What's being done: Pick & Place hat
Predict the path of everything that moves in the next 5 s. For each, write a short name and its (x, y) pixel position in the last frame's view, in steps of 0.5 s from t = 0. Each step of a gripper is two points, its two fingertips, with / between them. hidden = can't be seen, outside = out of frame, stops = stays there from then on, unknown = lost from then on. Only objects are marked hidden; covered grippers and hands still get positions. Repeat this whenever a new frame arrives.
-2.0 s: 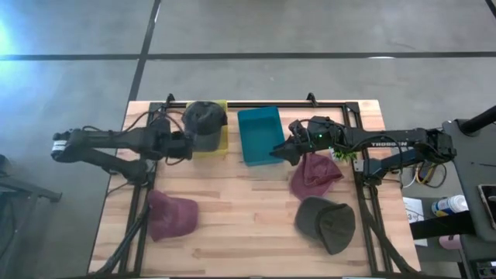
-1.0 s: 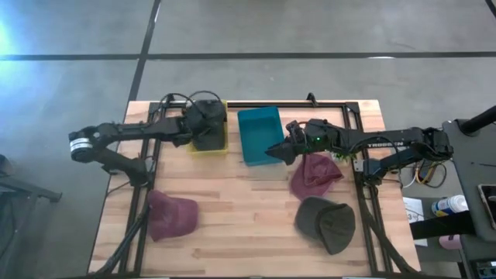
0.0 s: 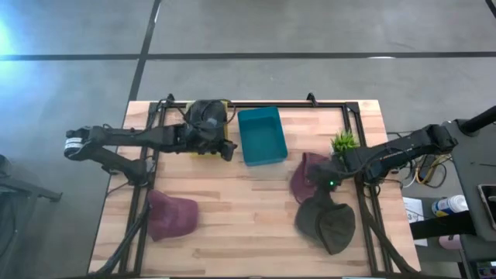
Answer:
dark gray cap: (326, 223) (326, 223) (326, 226) (289, 200) (251, 175) (213, 150) (195, 122) (197, 121) (203, 126) (208, 129) (212, 133)
robot's left gripper: (233, 144)/(238, 146) (243, 166)/(247, 170) (240, 192)/(243, 195) (232, 186)/(236, 189) (201, 143)/(203, 144) (170, 115)/(171, 116) (166, 112)/(167, 114) (161, 108)/(162, 111) (160, 107)/(162, 109) (160, 107)/(162, 109) (169, 116)/(170, 117)
robot's right gripper: (315, 202)/(318, 192) (314, 208)/(317, 198) (315, 212)/(316, 207) (310, 212)/(310, 212) (271, 177)/(271, 177) (223, 136)/(223, 136) (199, 108)/(199, 107) (194, 107)/(194, 107) (207, 127)/(206, 125) (220, 143)/(217, 135) (223, 150)/(219, 141)

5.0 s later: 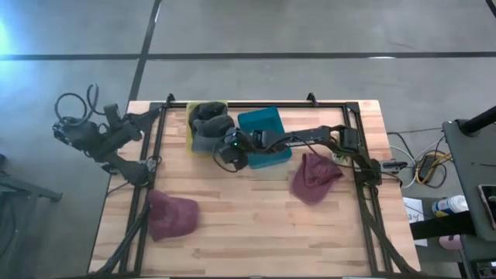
dark gray cap: (208, 126) (208, 126) (208, 126) (208, 126) (208, 126) (208, 126) (208, 126) (209, 126) (209, 126) (210, 126) (220, 143)
dark gray cap: (212, 133) (212, 133) (212, 133) (212, 133) (212, 133) (212, 133) (213, 133) (214, 133) (215, 133) (216, 133) (221, 151)
yellow plastic bin: (207, 129) (207, 129) (207, 129) (207, 129) (207, 129) (207, 129) (207, 129) (207, 129) (208, 129) (208, 129) (218, 144)
robot's left gripper: (169, 116)/(170, 117) (196, 157)/(198, 157) (201, 159)/(205, 158) (201, 155)/(206, 155) (205, 155)/(209, 155) (171, 147)/(177, 146) (178, 144)/(184, 144) (178, 146)/(184, 145) (183, 146)/(189, 145) (190, 149)/(195, 149) (195, 159)/(196, 159)
robot's right gripper: (223, 150)/(219, 141) (232, 148)/(230, 139) (235, 134)/(240, 126) (231, 129)/(235, 121) (229, 125)/(235, 119) (224, 147)/(229, 141) (227, 164)/(231, 156) (229, 168)/(233, 160) (232, 168)/(235, 160) (234, 167)/(237, 159) (243, 155)/(247, 147)

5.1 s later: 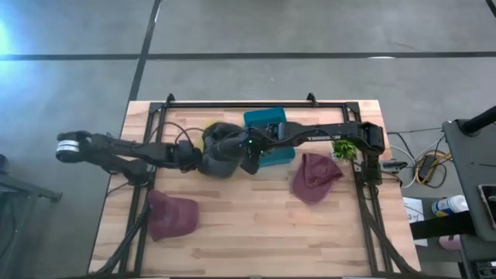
dark gray cap: (222, 146) (226, 153) (230, 160) (233, 166) (232, 161) (231, 157) (235, 161) (242, 160) (243, 158) stops
dark gray cap: (222, 155) (226, 162) (230, 168) (233, 174) (231, 170) (230, 167) (235, 169) (242, 166) (243, 163) stops
yellow plastic bin: (220, 147) (225, 154) (231, 161) (235, 167) (234, 164) (233, 161) (236, 163) (243, 162) stops
teal plastic bin: (269, 137) (274, 137) (279, 137) (283, 136) (283, 136) (283, 136) (284, 135) (288, 132) stops
robot's left gripper: (197, 163)/(197, 163) (199, 178)/(199, 178) (207, 182)/(207, 182) (211, 179)/(211, 179) (208, 172)/(208, 173) (206, 171)/(208, 171) (206, 172)/(211, 172) (215, 168)/(220, 169) (214, 167)/(219, 167) (215, 161)/(220, 162) (212, 165)/(216, 167)
robot's right gripper: (244, 158)/(248, 150) (239, 163)/(242, 154) (233, 163)/(236, 155) (243, 171)/(245, 163) (246, 164)/(248, 154) (246, 161)/(247, 151) (243, 169)/(243, 159) (234, 188)/(234, 179) (235, 185)/(235, 175) (253, 175)/(255, 165) (266, 179)/(268, 171)

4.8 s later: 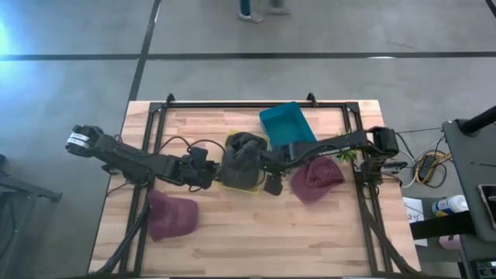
dark gray cap: (243, 158) (237, 155) (222, 148) (232, 152) (231, 151) (227, 146) (222, 140) stops
dark gray cap: (243, 163) (237, 160) (226, 152) (233, 154) (232, 154) (228, 150) (222, 144) stops
yellow plastic bin: (243, 161) (238, 159) (225, 150) (233, 154) (232, 154) (228, 150) (222, 143) stops
teal plastic bin: (288, 132) (288, 132) (288, 132) (288, 132) (288, 132) (288, 132) (288, 132) (288, 132) (288, 132) (287, 133) (279, 139)
robot's left gripper: (215, 162)/(220, 164) (208, 167)/(213, 168) (202, 165)/(207, 166) (196, 155)/(201, 156) (212, 171)/(216, 173) (217, 171)/(221, 173) (218, 169)/(222, 172) (218, 167)/(223, 169) (223, 163)/(227, 166) (226, 166)/(230, 168) (227, 168)/(231, 170)
robot's right gripper: (269, 179)/(272, 170) (255, 171)/(258, 162) (246, 160)/(248, 151) (257, 160)/(259, 151) (257, 183)/(258, 174) (243, 173)/(246, 165) (244, 143)/(249, 135) (258, 147)/(261, 138) (273, 162)/(275, 152) (281, 167)/(284, 158) (261, 179)/(264, 171)

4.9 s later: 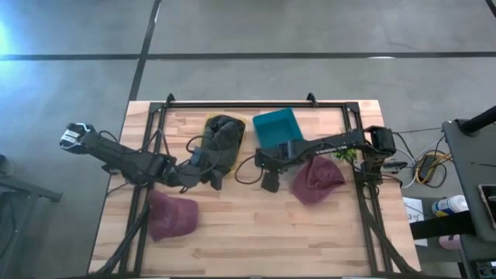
teal plastic bin: (281, 138) (273, 146) (273, 146) (273, 146) (273, 146) (272, 145) (270, 144) (268, 144) (268, 144) (268, 147) (269, 154)
maroon cap: (317, 180) (317, 180) (317, 180) (317, 181) (317, 179) (315, 178) (310, 185) (309, 197) (316, 201) (316, 200) (313, 194)
robot's left gripper: (227, 168)/(231, 170) (227, 168)/(231, 170) (231, 171)/(235, 174) (233, 171)/(237, 174) (233, 172)/(237, 174) (234, 171)/(238, 173) (247, 177)/(249, 180) (274, 167)/(277, 172) (274, 168)/(274, 175) (273, 170)/(273, 176) (278, 190)/(280, 196)
robot's right gripper: (266, 177)/(269, 168) (251, 183)/(252, 174) (294, 193)/(299, 185) (320, 208)/(329, 207) (318, 204)/(326, 203) (318, 192)/(326, 192) (319, 191)/(320, 191) (326, 203)/(326, 202) (338, 206)/(338, 206) (336, 205)/(336, 205) (336, 201)/(336, 201)

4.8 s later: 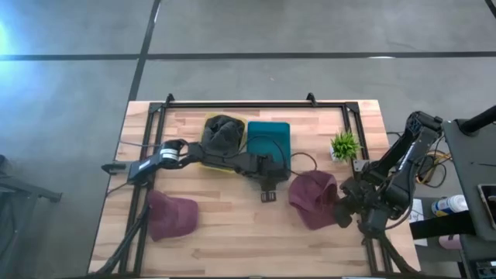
teal plastic bin: (269, 150) (270, 160) (271, 170) (272, 174) stops
maroon cap: (314, 198) (311, 188) (307, 178) (305, 170) (302, 163) (300, 156) (296, 153) (293, 153) (287, 152) (281, 151) (274, 150)
robot's left gripper: (272, 180)/(273, 185) (280, 202)/(281, 208) (275, 178)/(277, 184) (272, 170)/(275, 175) (268, 174)/(268, 177) (263, 173)/(266, 178) (266, 170)/(269, 175) (269, 164)/(272, 169) (269, 164)/(269, 164) (248, 141)/(248, 141) (259, 144)/(259, 145)
robot's right gripper: (335, 204)/(335, 204) (337, 201)/(337, 201) (324, 196)/(324, 196) (318, 180)/(318, 180) (316, 175)/(316, 175) (309, 171)/(309, 171) (304, 168)/(304, 168) (303, 168)/(303, 168) (302, 175)/(303, 173) (313, 175)/(316, 172) (317, 154)/(316, 157)

